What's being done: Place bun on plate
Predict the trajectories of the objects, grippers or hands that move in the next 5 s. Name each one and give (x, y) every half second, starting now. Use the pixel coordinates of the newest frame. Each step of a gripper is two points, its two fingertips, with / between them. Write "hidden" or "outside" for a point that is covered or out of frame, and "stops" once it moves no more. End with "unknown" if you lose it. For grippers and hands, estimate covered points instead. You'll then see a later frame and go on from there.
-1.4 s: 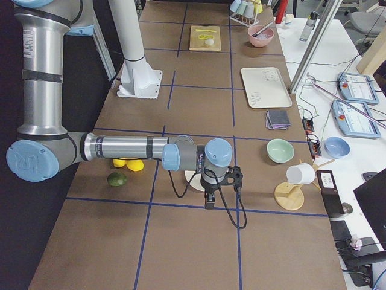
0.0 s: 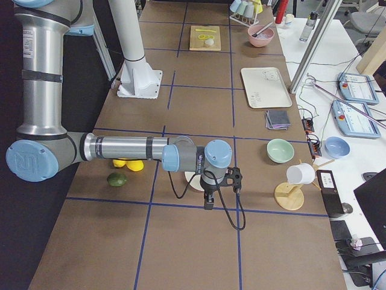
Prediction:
round cream plate: (205, 173) (205, 173) (205, 173) (205, 173) (205, 173) (205, 173) (211, 145) (217, 116) (219, 98) (216, 92) (212, 86)
robot's right gripper: (207, 185)/(207, 205) (207, 184)/(207, 205) (207, 181)/(209, 201) (210, 177)/(209, 196) (209, 179)/(207, 197) (207, 183)/(205, 197) (207, 185)/(207, 186) (218, 142)/(218, 143) (213, 100)/(213, 101) (209, 95)/(209, 96) (207, 96)/(207, 96)

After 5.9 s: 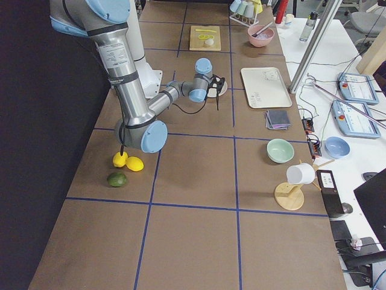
small white bun: (209, 42) (209, 42) (209, 42) (209, 42) (209, 42) (209, 42) (209, 42) (209, 42) (210, 43) (210, 43) (210, 51)
robot's left gripper: outside/(214, 0) outside/(214, 1) (218, 4)/(215, 8) (217, 16)/(213, 19) (213, 28)/(208, 33) (211, 34)/(206, 39) (211, 38)/(206, 43) (210, 41)/(206, 45) (210, 42)/(206, 47) (210, 45)/(207, 47) (214, 49)/(212, 51)
robot's right gripper: (210, 86)/(206, 98) (217, 94)/(211, 108) (212, 131)/(209, 148) (201, 157)/(202, 176) (199, 162)/(201, 181) stops

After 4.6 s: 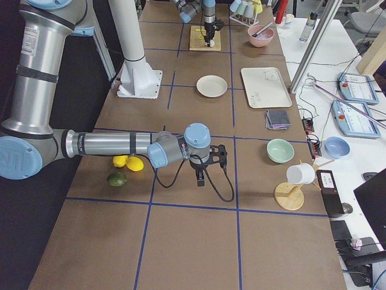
small white bun: (210, 43) (210, 54) (211, 65) (213, 76) (210, 83) stops
robot's left gripper: (210, 45)/(208, 47) (214, 52)/(213, 53) (210, 68)/(209, 70) (212, 79)/(212, 81) (209, 85)/(209, 88) (209, 86)/(209, 89) (209, 82)/(208, 89) (208, 73)/(207, 80) (208, 55)/(205, 62) (215, 35)/(211, 42) (221, 16)/(216, 21)

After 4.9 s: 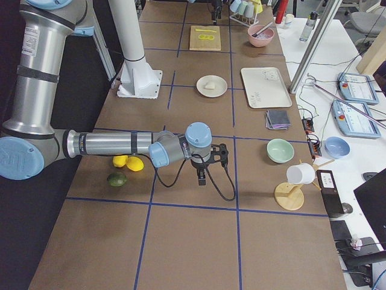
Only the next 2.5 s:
robot's left gripper: (219, 20)/(215, 26) (226, 2)/(221, 7) outside/(221, 0) outside/(219, 1) stops
robot's right gripper: (201, 162)/(202, 181) (200, 168)/(202, 188) (197, 177)/(201, 197) (197, 180)/(202, 200) (202, 177)/(207, 198) (202, 177)/(208, 198)

